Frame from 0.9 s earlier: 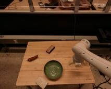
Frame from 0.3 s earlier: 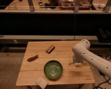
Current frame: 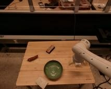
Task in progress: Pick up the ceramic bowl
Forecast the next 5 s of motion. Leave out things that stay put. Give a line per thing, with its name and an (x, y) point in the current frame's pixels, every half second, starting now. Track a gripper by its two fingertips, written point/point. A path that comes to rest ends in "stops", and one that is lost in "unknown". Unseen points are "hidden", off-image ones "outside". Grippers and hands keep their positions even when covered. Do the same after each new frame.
robot's right gripper: (83, 64)/(70, 64) (83, 64)/(70, 64) (83, 64)/(70, 64) (79, 60)/(66, 59) (71, 53)/(59, 54) (70, 53)/(58, 54) (65, 54)/(55, 55) (66, 58)/(61, 59) (65, 60)/(64, 60) (65, 61)/(62, 63) (65, 61)/(60, 63)

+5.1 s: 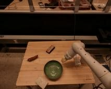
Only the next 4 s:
green ceramic bowl: (53, 70) (53, 70) (53, 70) (53, 70) (53, 70) (53, 70) (53, 68) (52, 66) (51, 64)
robot's right gripper: (65, 61)/(60, 63) (65, 60)/(60, 62) (65, 60)/(60, 63) (64, 62)/(59, 64) (63, 63)/(58, 66) (61, 65)/(57, 67) (59, 66)/(59, 66) (58, 64)/(58, 64) (58, 60)/(58, 60)

